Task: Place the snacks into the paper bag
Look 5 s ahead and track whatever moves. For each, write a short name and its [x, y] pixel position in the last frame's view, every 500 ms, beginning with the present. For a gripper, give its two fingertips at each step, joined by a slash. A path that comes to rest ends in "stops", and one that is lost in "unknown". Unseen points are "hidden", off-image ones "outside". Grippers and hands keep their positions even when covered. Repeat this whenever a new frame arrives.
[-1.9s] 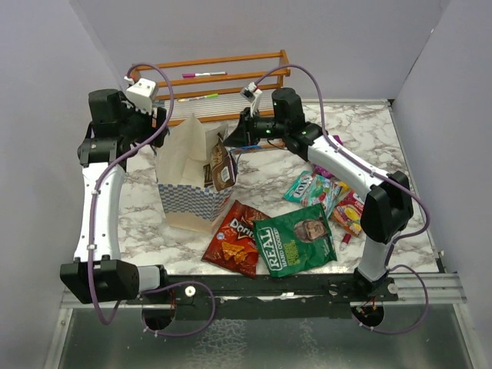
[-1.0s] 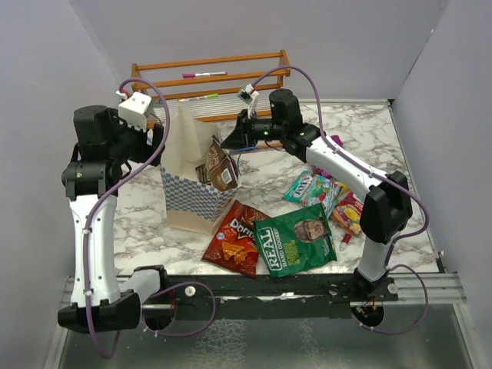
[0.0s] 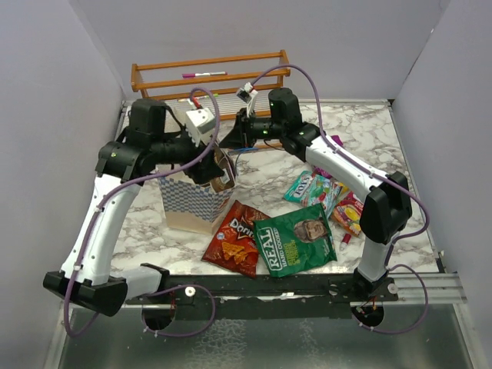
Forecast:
blue checkered paper bag: [197, 175] [194, 175] [191, 175] [187, 175] [183, 174] [186, 174] [191, 174] stops
green REAL crisps bag: [295, 241] [295, 241] [295, 241] [295, 241] [295, 241] [295, 241] [295, 241] [295, 241] [296, 240] [299, 229] [310, 197]
robot's left gripper: [214, 155]/[224, 172] [232, 182]/[240, 200] [227, 189]/[228, 192] [214, 183]/[214, 183] [204, 181]/[205, 183] [201, 174]/[211, 190] [205, 172]/[216, 193] [207, 182]/[217, 203] [213, 180]/[223, 203] [221, 168]/[230, 191] [231, 151]/[241, 175]
robot's right gripper: [218, 146]/[219, 145] [218, 145]/[219, 144] [220, 147]/[223, 141] [235, 137]/[243, 120] [272, 135]/[284, 119] [304, 165]/[317, 153] [315, 202]/[324, 189] [317, 216]/[323, 206] [319, 213]/[319, 212] [316, 199]/[317, 198] [318, 167]/[319, 166]

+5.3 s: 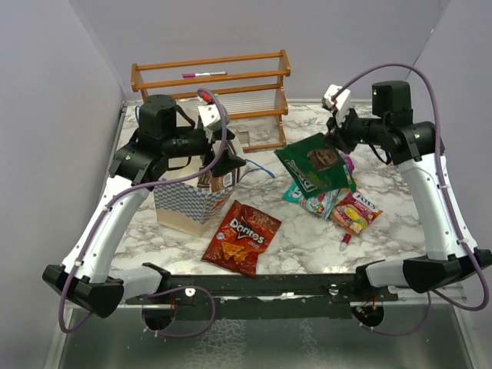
green REAL crisps bag: [317, 165] [314, 156] [310, 147] [310, 143] [315, 119] [297, 94] [250, 94] [209, 113] [197, 128] [191, 140] [186, 150]
robot's left gripper: [237, 137]/[246, 162] [256, 115]/[263, 140] [291, 113]/[295, 132] [304, 129]/[304, 130] [310, 108]/[310, 108] [296, 77]/[296, 78] [232, 61]/[233, 61] [195, 84]/[196, 85] [192, 105]/[193, 106] [186, 117]/[186, 118] [175, 142]/[175, 142]
robot's right gripper: [322, 140]/[323, 138] [316, 116]/[317, 115] [313, 108]/[314, 107] [312, 111]/[313, 109] [327, 109]/[344, 90] [350, 109]/[384, 82] [347, 116]/[379, 90] [346, 119]/[378, 95] [346, 120]/[377, 96] [344, 123]/[374, 99] [337, 128]/[365, 104]

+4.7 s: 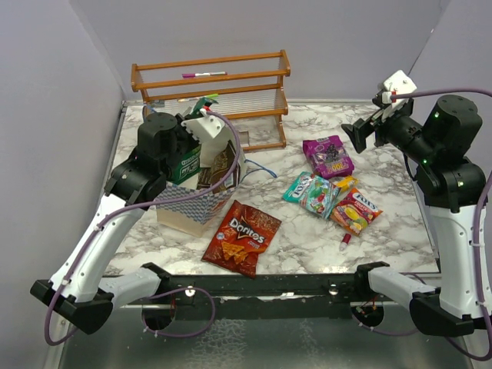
blue checkered paper bag: [196, 174] [194, 173] [186, 174] stops
green REAL crisps bag: [189, 145] [183, 154] [175, 168] [171, 169] stops
red Doritos bag: [241, 238] [241, 238] [241, 238] [241, 238] [241, 238] [241, 238] [241, 238] [241, 238] [244, 237] [255, 228] [277, 211]
robot's left gripper: [180, 125]/[180, 126] [172, 150]/[173, 151] [157, 150]/[168, 161] [161, 129]/[182, 149] [179, 105]/[203, 127] [195, 109]/[217, 131] [193, 99]/[217, 122] [193, 98]/[217, 122] [194, 100]/[217, 123] [197, 100]/[220, 123] [216, 96]/[236, 121]
robot's right gripper: [343, 123]/[373, 99] [332, 132]/[357, 108] [328, 135]/[352, 112] [324, 152]/[346, 132] [322, 184]/[341, 167] [314, 199]/[328, 184] [274, 219]/[279, 201] [259, 224]/[261, 209] [260, 218]/[260, 216] [270, 210]/[271, 209] [293, 189]/[293, 188]

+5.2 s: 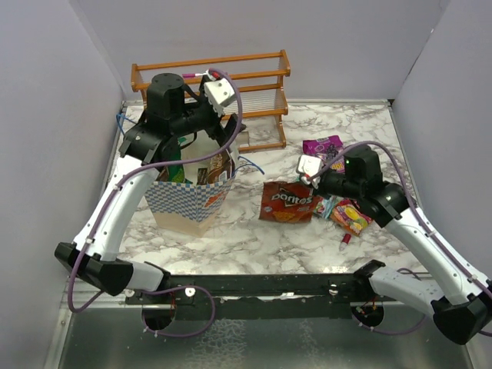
red Doritos bag: [289, 202] [299, 183] [299, 176] [301, 176] [304, 146] [296, 114] [255, 93] [207, 97] [193, 135] [179, 157] [178, 168]
robot's left gripper: [231, 102]/[246, 126] [269, 124]/[275, 151] [294, 140]/[295, 162] [299, 156]/[299, 157] [298, 132]/[298, 132] [291, 92]/[291, 93] [246, 61]/[247, 62] [185, 67]/[185, 68] [183, 112]/[184, 113] [170, 136]/[171, 137] [172, 155]/[173, 155]
robot's right gripper: [299, 181]/[299, 180] [302, 163]/[302, 162] [305, 150]/[306, 148] [308, 151]/[309, 149] [315, 157]/[334, 128] [330, 160]/[355, 132] [311, 190]/[328, 166] [310, 186]/[327, 164] [311, 186]/[329, 165] stops

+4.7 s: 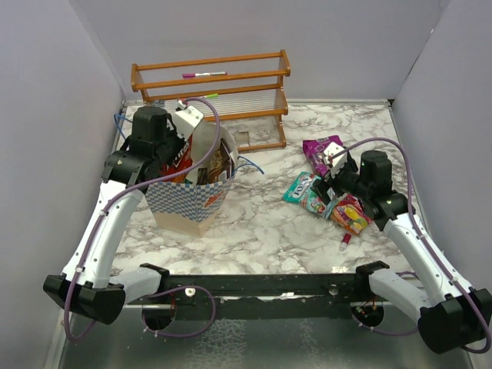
red Doritos bag: [175, 164] [179, 171] stops
teal Fox's candy bag: [312, 194] [312, 194] [312, 194] [312, 194] [312, 194] [312, 194] [311, 194] [307, 202] stops
robot's left gripper: [170, 144]/[171, 144] [172, 158]/[175, 160] [169, 150]/[184, 161] [168, 137]/[191, 155] [176, 115]/[203, 137] [188, 113]/[213, 135] [190, 114]/[215, 136] stops
robot's right gripper: [312, 186]/[330, 165] [312, 187]/[331, 167] [314, 187]/[333, 167] [321, 183]/[342, 165] [326, 189]/[347, 173] [324, 186]/[341, 174] [320, 191]/[329, 184] [320, 190]/[321, 189] [320, 187]/[321, 186] [302, 185]/[310, 173] [297, 197]/[304, 182]

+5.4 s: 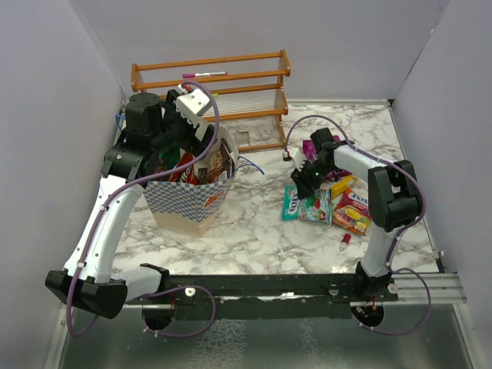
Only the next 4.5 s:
teal Fox's candy bag: [307, 204] [306, 201] [307, 176] [305, 144] [308, 141] [310, 141] [310, 149] [299, 135] [258, 114] [207, 106]
robot's left gripper: [193, 115]/[217, 138] [194, 114]/[218, 137] [213, 104]/[235, 126] [261, 106]/[276, 131] [284, 123]/[291, 143] [296, 138]/[298, 144] [298, 145]/[298, 146] [287, 131]/[288, 132] [257, 103]/[257, 104] [200, 101]/[201, 102]
robot's right gripper: [299, 197]/[302, 191] [300, 192]/[301, 191] [303, 165]/[304, 164] [312, 134]/[313, 132] [317, 124]/[318, 122] [317, 126]/[318, 125] [316, 137]/[322, 130] [325, 146]/[348, 121] [327, 157]/[348, 135] [323, 174]/[342, 155]

